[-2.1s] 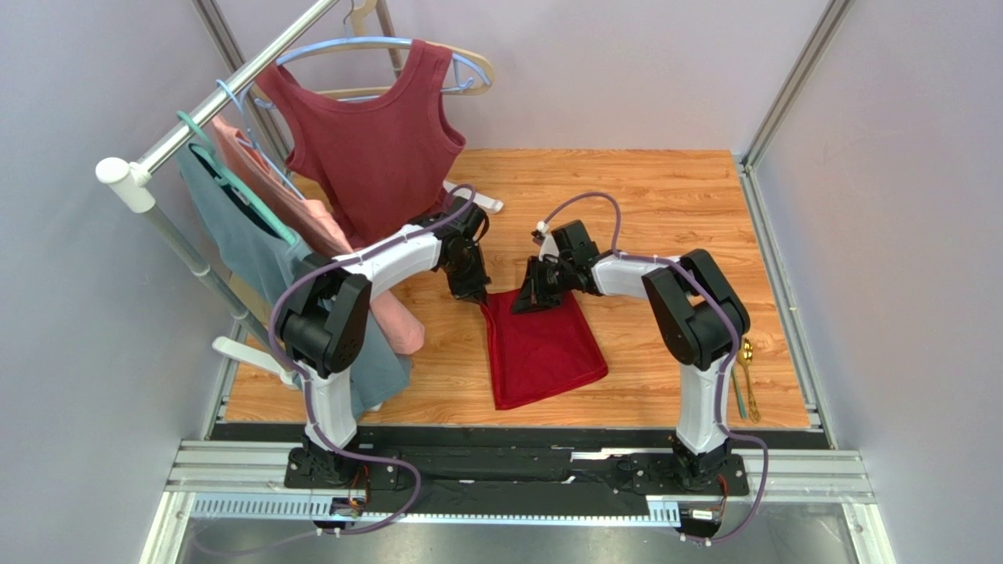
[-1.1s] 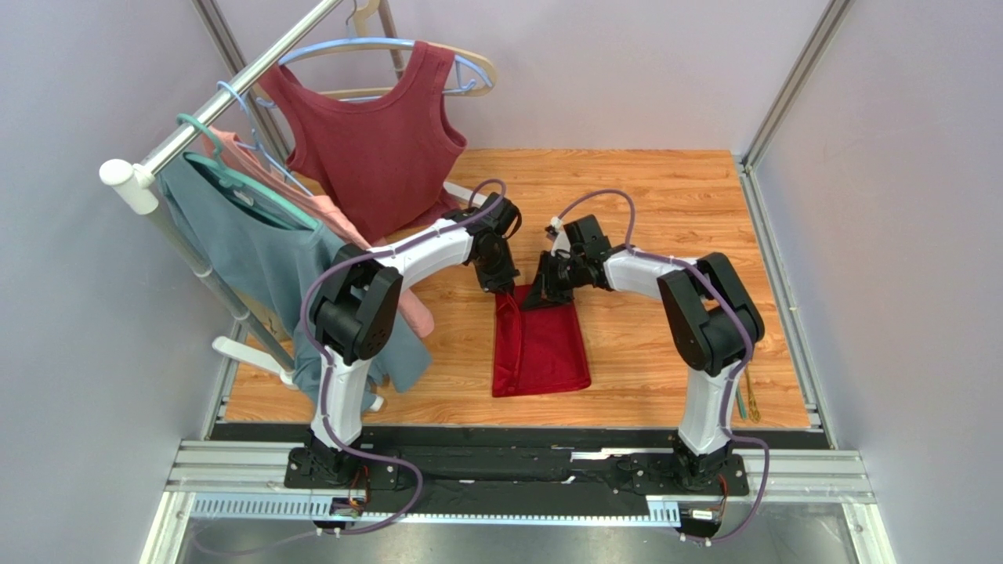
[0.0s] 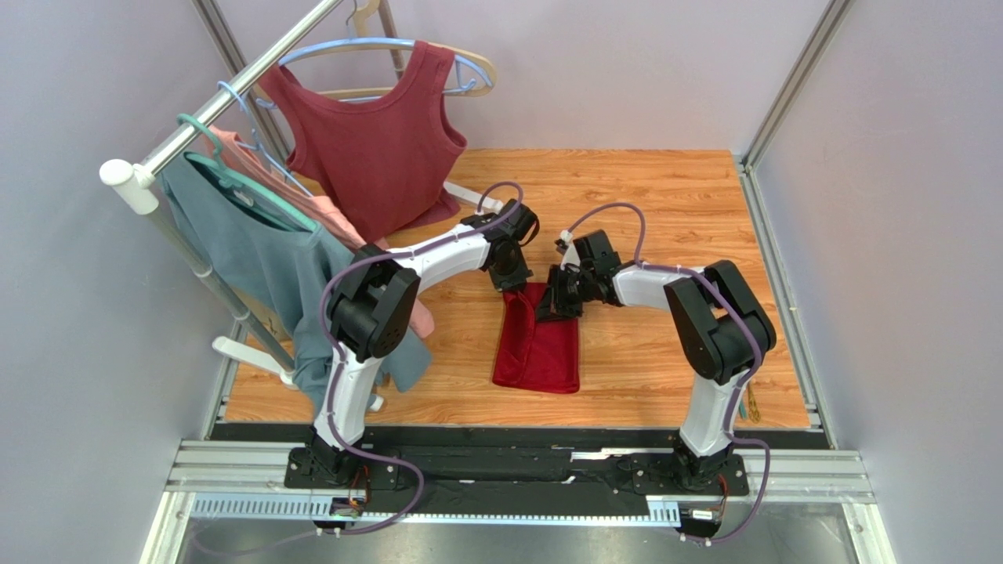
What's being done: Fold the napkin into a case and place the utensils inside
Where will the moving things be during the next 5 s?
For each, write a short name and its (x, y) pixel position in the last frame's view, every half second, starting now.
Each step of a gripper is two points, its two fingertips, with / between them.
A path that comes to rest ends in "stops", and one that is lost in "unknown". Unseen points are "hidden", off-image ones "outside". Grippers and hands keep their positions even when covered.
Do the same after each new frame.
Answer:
robot's left gripper: (520, 290)/(520, 290) (523, 286)/(523, 286) (525, 285)/(527, 285) (523, 287)/(539, 283) (504, 282)/(539, 273) (511, 279)/(544, 274) (499, 265)/(499, 265) (505, 278)/(505, 278) (508, 283)/(508, 283) stops
robot's right gripper: (533, 319)/(533, 319) (543, 323)/(543, 323) (554, 316)/(554, 316) (539, 309)/(553, 311) (533, 300)/(548, 301) (536, 300)/(548, 302) (542, 317)/(546, 318) (518, 318)/(518, 318) (503, 329)/(503, 329) (512, 317)/(512, 317) (536, 336)/(542, 338)

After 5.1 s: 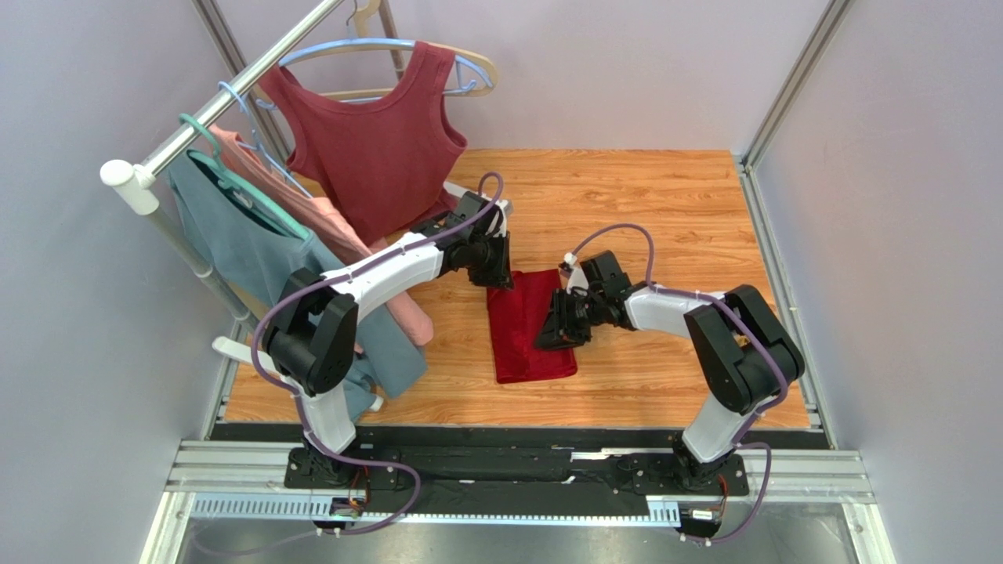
robot's left gripper: (512, 288)/(512, 288) (511, 331)/(525, 339) (519, 352)/(530, 371) (510, 366)/(519, 386) (506, 361)/(511, 373) (514, 360)/(514, 360) (526, 364)/(526, 364) (533, 364)/(533, 364) (533, 364)/(533, 364) (522, 347)/(523, 348) (519, 358)/(519, 358)
robot's right gripper: (534, 345)/(541, 347) (544, 336)/(547, 337) (544, 338)/(548, 340) (542, 338)/(546, 339) (541, 338)/(545, 340) (541, 340)/(545, 341) (541, 342)/(545, 343) (539, 343)/(542, 344) (515, 321)/(518, 323) (512, 333)/(515, 335) (516, 339)/(519, 340)

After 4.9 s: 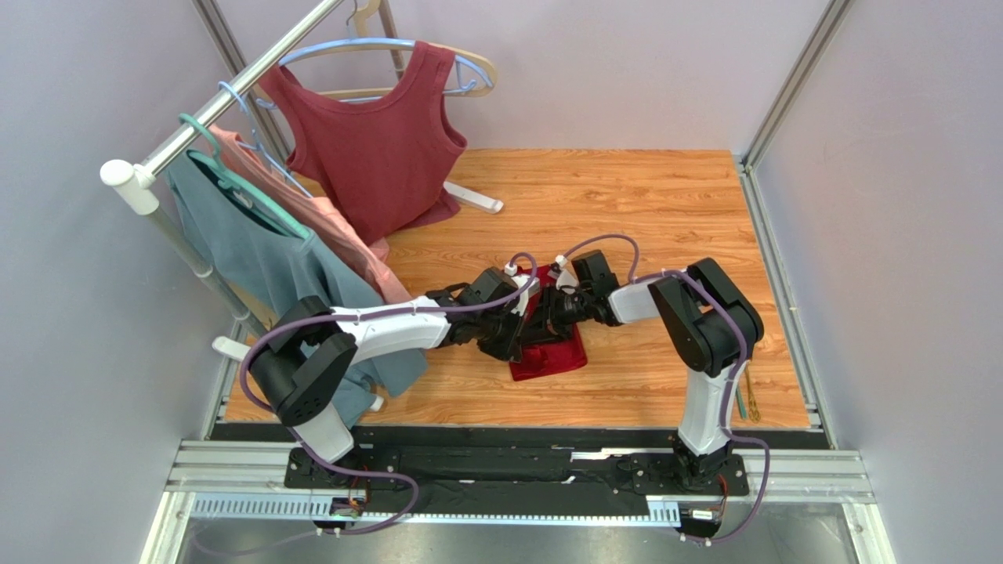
robot's left gripper: (519, 358)/(519, 358) (527, 363)/(527, 363) (526, 363)/(526, 363) (520, 283)/(520, 283) (534, 288)/(534, 288) (535, 293)/(535, 293) (537, 289)/(537, 289) (536, 288)/(536, 288) (541, 276)/(554, 277) (564, 317)/(575, 319) (568, 349)/(591, 367)
robot's right gripper: (516, 339)/(519, 340) (508, 300)/(512, 303) (510, 290)/(513, 293) (524, 299)/(528, 303) (544, 318)/(544, 318) (520, 344)/(520, 344) (524, 371)/(524, 371) (531, 385)/(531, 385) (592, 302)/(614, 311) (596, 351)/(613, 358) (586, 358)/(590, 361)

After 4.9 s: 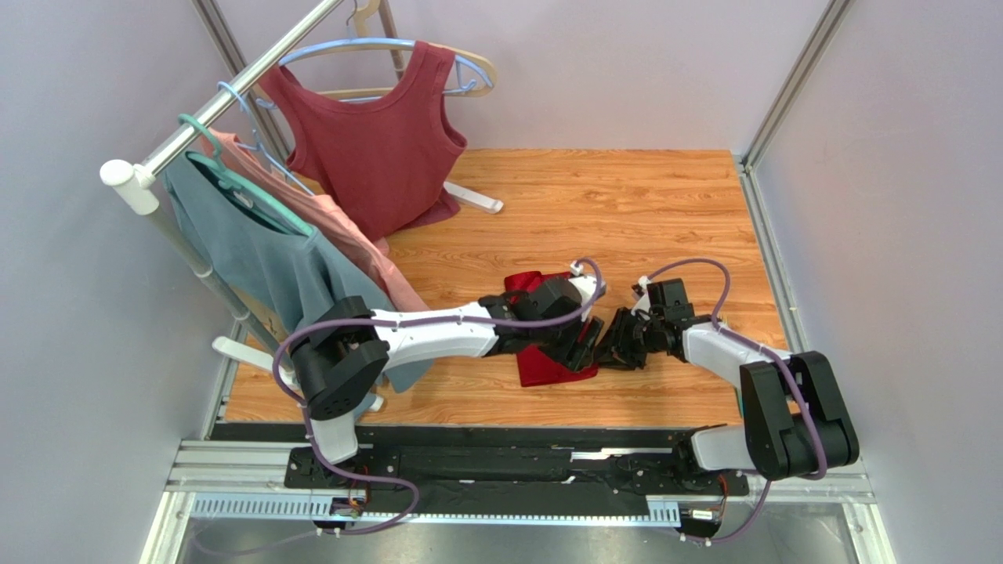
robot's left gripper: (567, 345)/(590, 361) (570, 346)/(592, 366) (571, 354)/(593, 375) (572, 361)/(572, 361) (562, 352)/(562, 352) (560, 353)/(560, 353) (557, 357)/(557, 357) (554, 359)/(554, 359) (558, 354)/(570, 363) (559, 334)/(585, 349) (550, 325)/(587, 344)
robot's right gripper: (588, 359)/(593, 362) (584, 359)/(585, 361) (582, 357)/(584, 358) (579, 341)/(595, 358) (574, 325)/(594, 342) (564, 321)/(582, 339) (562, 308)/(580, 328) (561, 310)/(571, 322) (568, 319)/(568, 319) stops

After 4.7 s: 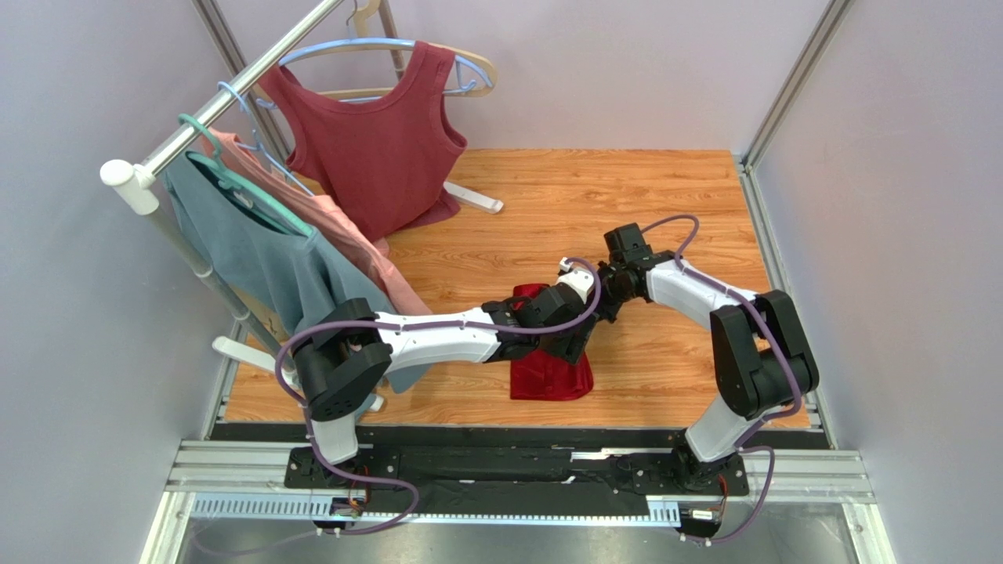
red cloth napkin: (550, 345) (550, 348) (549, 348) (546, 349) (539, 350) (540, 351) (546, 354) (558, 358) (579, 352) stops
robot's left gripper: (554, 331)/(583, 347) (554, 324)/(591, 342) (561, 327)/(587, 340) (576, 335)/(576, 335) (568, 342)/(568, 342) (574, 343)/(574, 343) (578, 341)/(578, 341) (579, 339)/(585, 341) (566, 324)/(566, 324) (564, 329)/(591, 338) (581, 327)/(616, 344)
robot's right gripper: (570, 318)/(570, 318) (573, 324)/(573, 324) (576, 327)/(576, 327) (576, 328)/(578, 331) (583, 314)/(601, 332) (582, 307)/(605, 325) (564, 327)/(582, 343) (576, 335)/(576, 335) (597, 326)/(597, 326) (604, 319)/(604, 319) (603, 320)/(603, 320)

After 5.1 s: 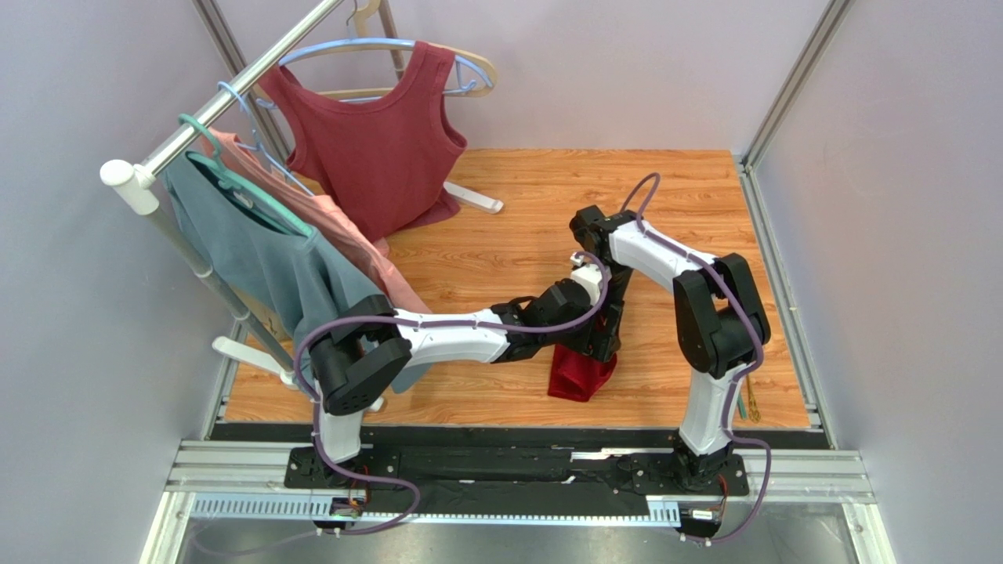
red cloth napkin: (585, 348) (584, 347) (581, 347) (577, 346) (570, 345) (565, 346) (563, 347) (561, 349) stops
robot's left gripper: (582, 325)/(617, 342) (588, 324)/(616, 336) (601, 331)/(602, 331) (574, 342)/(574, 342) (572, 342)/(572, 342) (566, 342)/(566, 342) (565, 344)/(565, 344) (565, 344)/(565, 344) (542, 339)/(572, 349) (522, 348)/(555, 361) (534, 365)/(536, 366)
robot's right gripper: (603, 319)/(603, 319) (605, 318)/(605, 318) (604, 318)/(604, 318) (582, 306)/(609, 313) (579, 305)/(608, 312) (580, 300)/(606, 311) (580, 301)/(604, 313) (568, 320)/(590, 330) (560, 318)/(581, 329) (559, 317)/(579, 328) (549, 316)/(573, 326)

